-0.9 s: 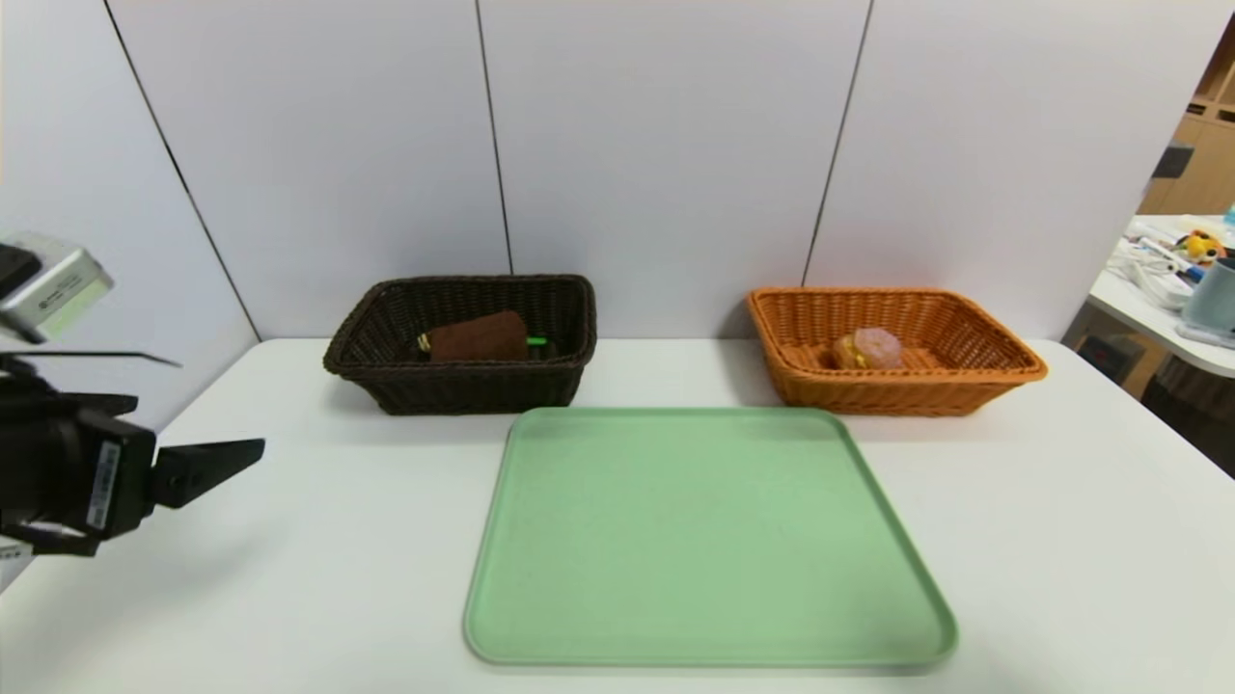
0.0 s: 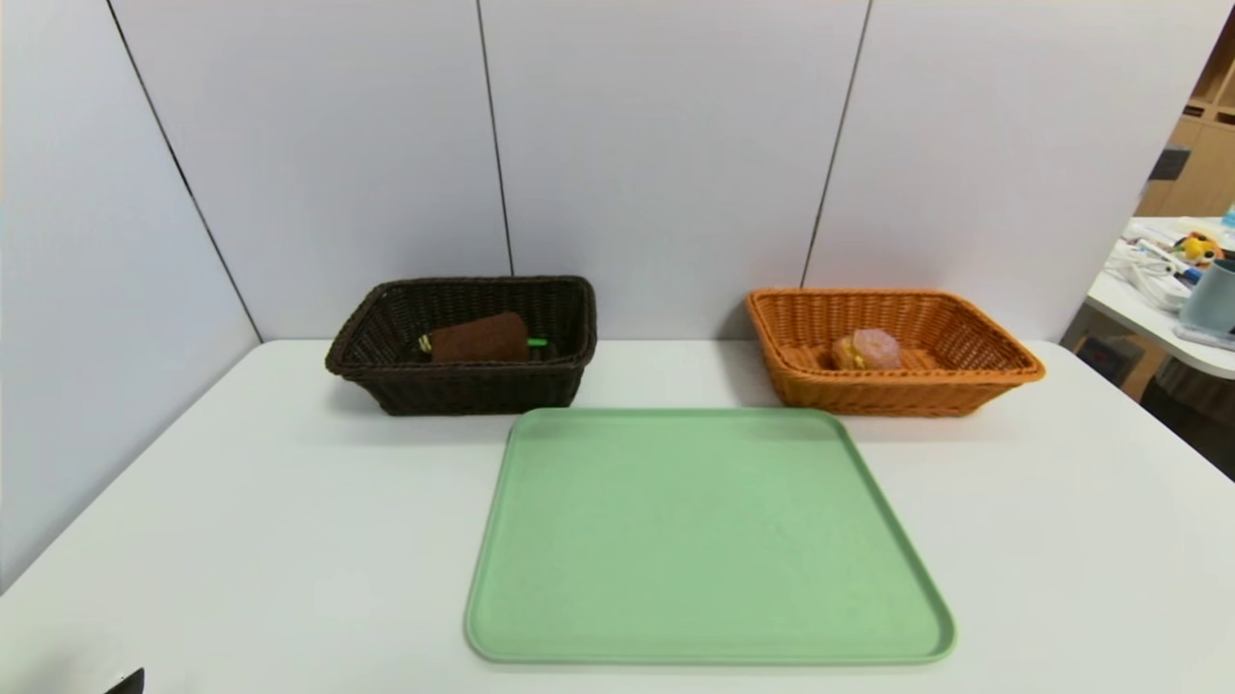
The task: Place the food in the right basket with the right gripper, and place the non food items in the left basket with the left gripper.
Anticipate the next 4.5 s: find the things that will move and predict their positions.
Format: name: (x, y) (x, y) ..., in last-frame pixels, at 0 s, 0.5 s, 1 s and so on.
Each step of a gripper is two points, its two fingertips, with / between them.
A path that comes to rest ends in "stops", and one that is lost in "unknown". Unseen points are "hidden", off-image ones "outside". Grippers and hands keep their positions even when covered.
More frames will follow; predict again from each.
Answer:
robot's left gripper: outside/(128, 653) outside outside outside outside stops

